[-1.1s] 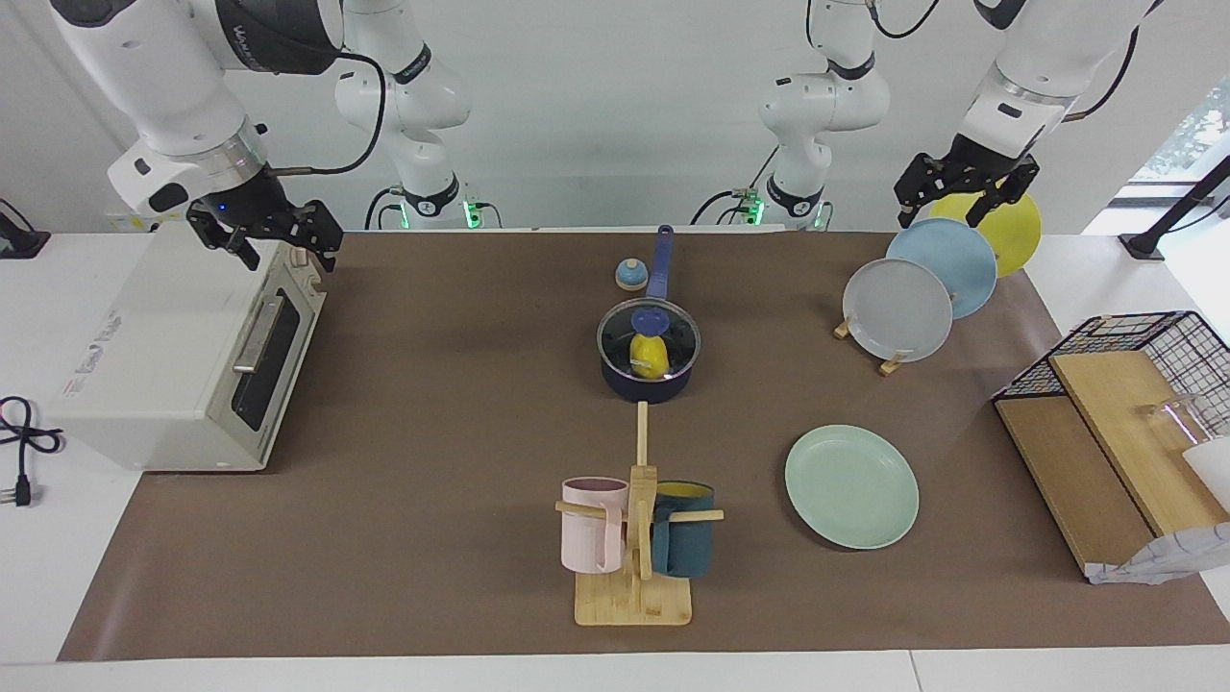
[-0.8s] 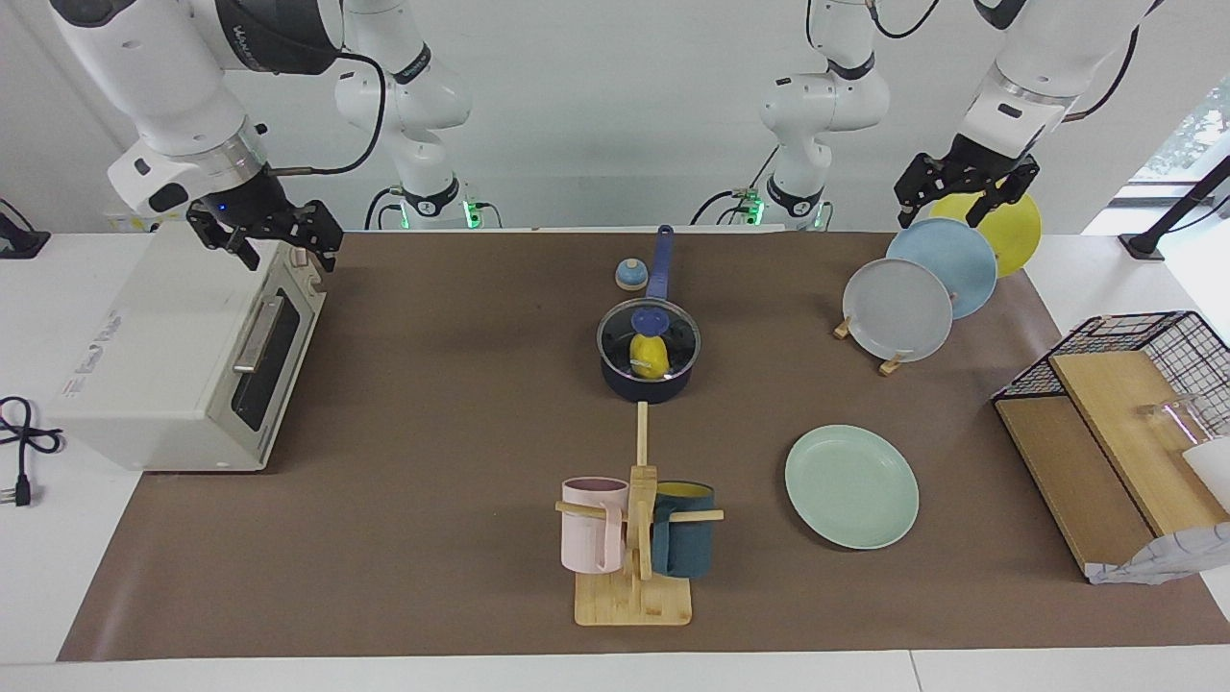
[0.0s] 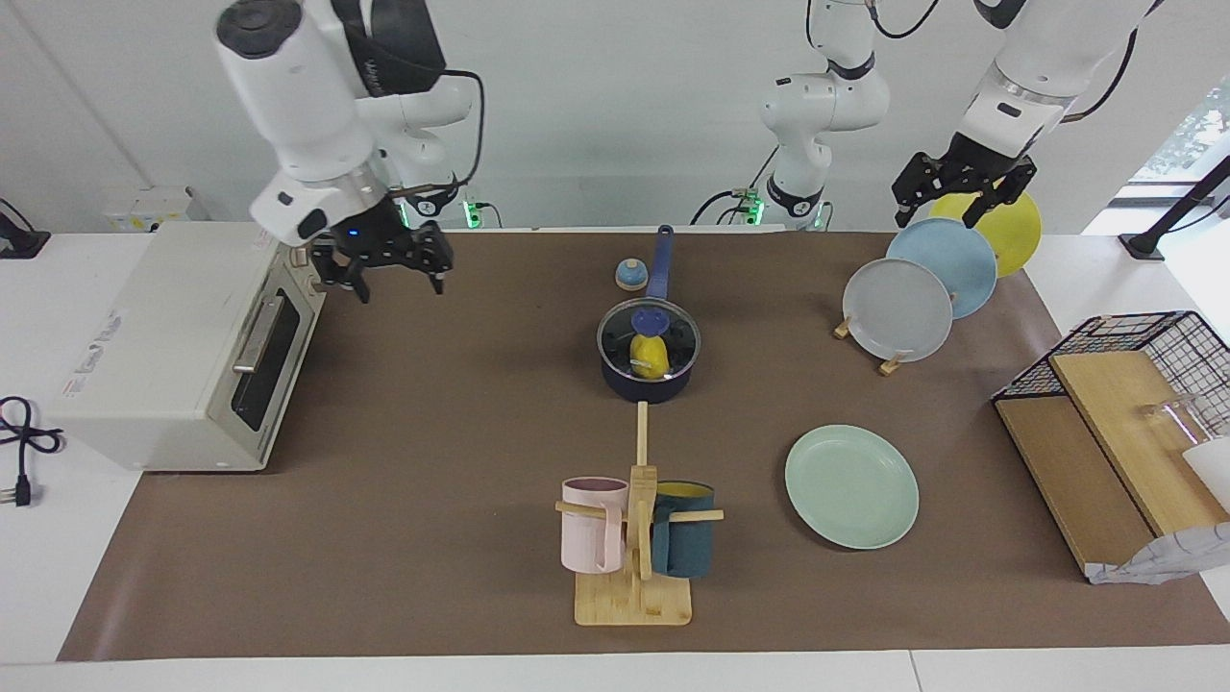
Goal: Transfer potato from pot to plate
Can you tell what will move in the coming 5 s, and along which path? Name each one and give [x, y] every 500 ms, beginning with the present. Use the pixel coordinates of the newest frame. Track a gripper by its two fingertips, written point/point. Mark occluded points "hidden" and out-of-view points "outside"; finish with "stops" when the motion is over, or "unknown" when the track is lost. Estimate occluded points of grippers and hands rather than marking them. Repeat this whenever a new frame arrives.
glass lid with blue knob: [648, 338] [648, 338] [648, 338] [648, 338] [639, 341] [625, 344] [488, 398] [437, 416] [426, 419] stops
robot's left gripper: [905, 223]/[967, 222] [906, 224]/[968, 223] [905, 225]/[968, 225] [905, 228]/[968, 228] [886, 236]/[948, 238] [871, 236]/[933, 237] [757, 259]/[816, 257] [632, 338]/[684, 334] [628, 345]/[678, 340] [627, 354]/[676, 348] [635, 356]/[665, 352]
robot's right gripper: [370, 298]/[438, 290] [577, 323]/[637, 319] [619, 330]/[673, 325] [629, 332]/[682, 326] [632, 338]/[666, 334] [616, 343]/[650, 340] [476, 393]/[514, 386] [425, 413]/[460, 409] [401, 414]/[439, 409] [368, 380]/[429, 372] [299, 284]/[372, 280]

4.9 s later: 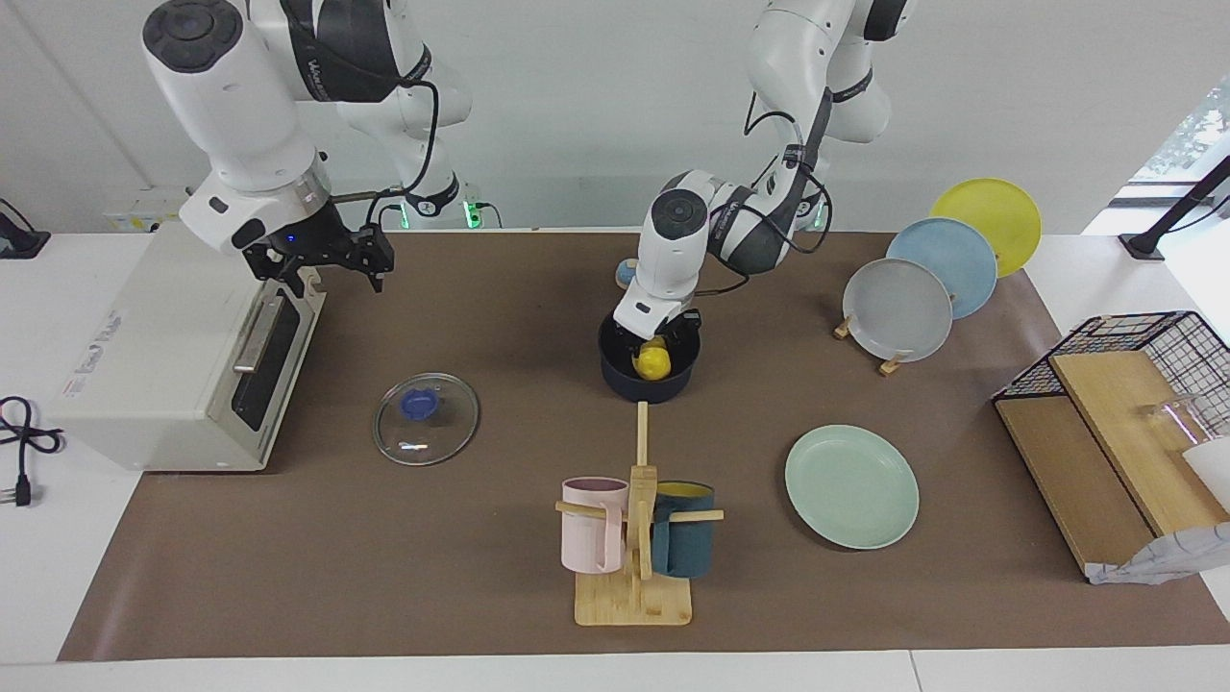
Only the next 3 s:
yellow potato: [652, 356] [665, 337] [790, 375] [865, 465] [848, 484] stops
robot's left gripper: [635, 356]/[665, 352] [645, 337]/[676, 332] [803, 358]/[836, 351] [851, 473]/[882, 468] [837, 478]/[870, 475] [878, 432]/[935, 425] [931, 283]/[993, 276]
robot's right gripper: [304, 292]/[376, 287] [277, 282]/[348, 281] [280, 268]/[351, 267] [277, 270]/[348, 269] [275, 268]/[346, 267] [268, 268]/[339, 267] [265, 267]/[336, 268]

